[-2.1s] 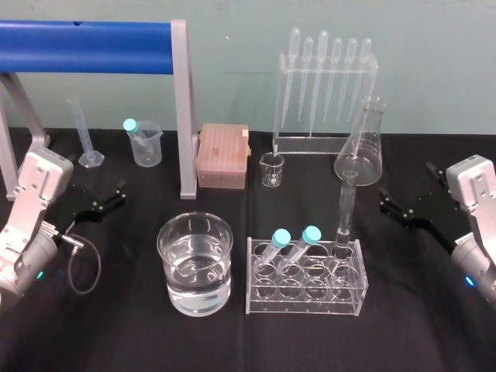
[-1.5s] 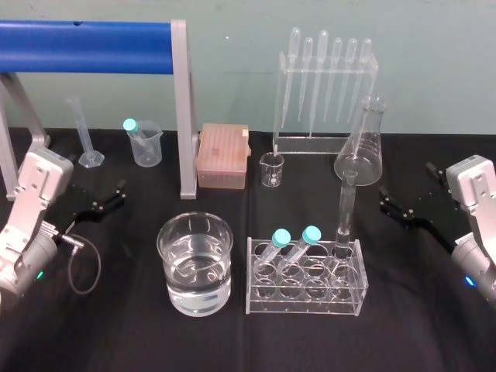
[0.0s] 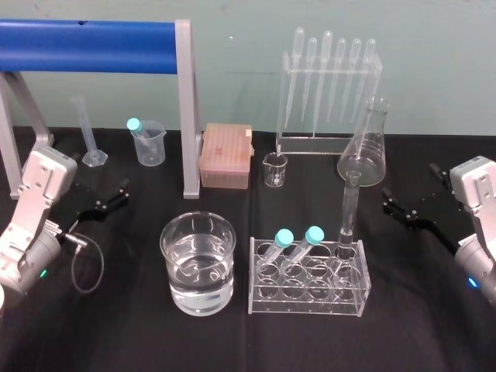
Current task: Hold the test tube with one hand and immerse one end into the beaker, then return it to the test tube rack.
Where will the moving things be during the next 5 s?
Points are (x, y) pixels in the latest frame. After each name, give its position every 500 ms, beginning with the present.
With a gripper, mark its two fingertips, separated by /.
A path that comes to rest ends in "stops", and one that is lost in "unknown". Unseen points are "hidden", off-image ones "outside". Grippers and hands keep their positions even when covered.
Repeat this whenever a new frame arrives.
robot's right gripper: (381, 187)/(424, 166) (396, 156)/(442, 139) (388, 130)/(418, 111) (346, 181)/(367, 157) (330, 195)/(351, 173) (325, 199)/(347, 177) (323, 198)/(345, 176) (323, 198)/(345, 176) (326, 193)/(341, 179) (333, 189)/(338, 184) (333, 189)/(338, 184)

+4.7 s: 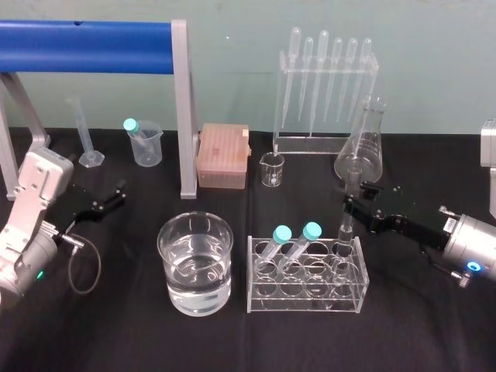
glass test tube: (347, 226) (346, 220) (354, 179) (358, 147) (347, 150) (347, 150) (347, 150) (347, 150) (314, 146) (272, 139) (222, 170)
robot's right gripper: (333, 189)/(338, 184) (334, 186)/(339, 181) (348, 149)/(353, 143) (349, 109)/(355, 102) (339, 117)/(345, 110) (339, 117)/(345, 110) (339, 116)/(345, 109) (339, 116)/(345, 109) (335, 105)/(340, 97) (264, 103)/(266, 93) (208, 137)/(208, 125)

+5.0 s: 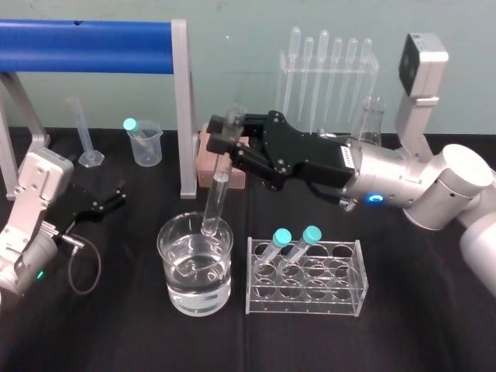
glass test tube: (222, 170) (201, 187) (188, 202) (190, 211) stops
robot's right gripper: (208, 137)/(208, 125) (181, 155)/(182, 144) (165, 174)/(166, 164) (166, 186)/(167, 176) (164, 189)/(165, 180) stops

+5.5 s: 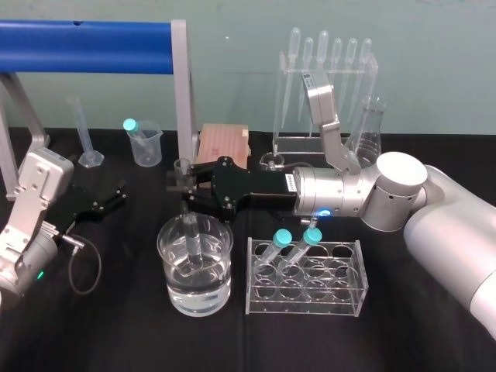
glass test tube: (189, 214) (191, 214) (193, 214) (193, 214) (193, 214) (193, 214) (190, 214) (189, 214) (193, 192) (241, 179) (300, 168)
robot's right gripper: (165, 191)/(165, 181) (165, 191)/(165, 181) (165, 191)/(165, 181) (165, 191)/(165, 181) (165, 191)/(165, 181) (165, 191)/(165, 181) (165, 191)/(165, 181) (165, 191)/(165, 181) (170, 173)/(171, 162) (227, 97)/(230, 85) (305, 99)/(310, 89)

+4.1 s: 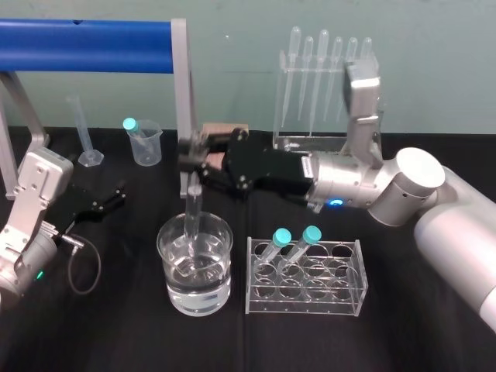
glass test tube: (195, 187) (253, 177) (311, 166) (360, 163) (368, 187) (362, 200) (353, 208) (346, 218) (343, 223) (342, 224) (337, 232)
robot's right gripper: (177, 158)/(178, 147) (246, 88)/(249, 76) (316, 105)/(321, 95) (353, 130)/(359, 121) (360, 151)/(366, 142) (348, 165)/(354, 157) (338, 175)/(344, 167) (330, 187)/(336, 180) (326, 191)/(331, 184) (326, 190)/(331, 183) (320, 196)/(334, 176)

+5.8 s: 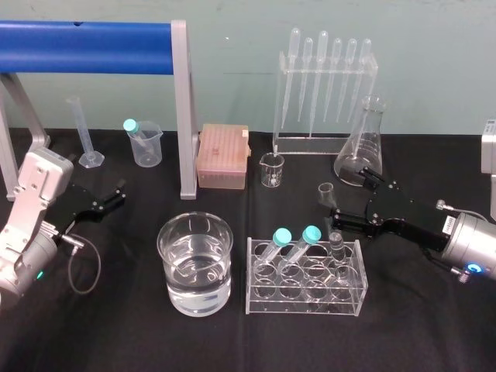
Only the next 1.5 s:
robot's right gripper: (317, 202)/(339, 171) (357, 109)/(393, 76) (372, 166)/(409, 149) (362, 181)/(398, 165)

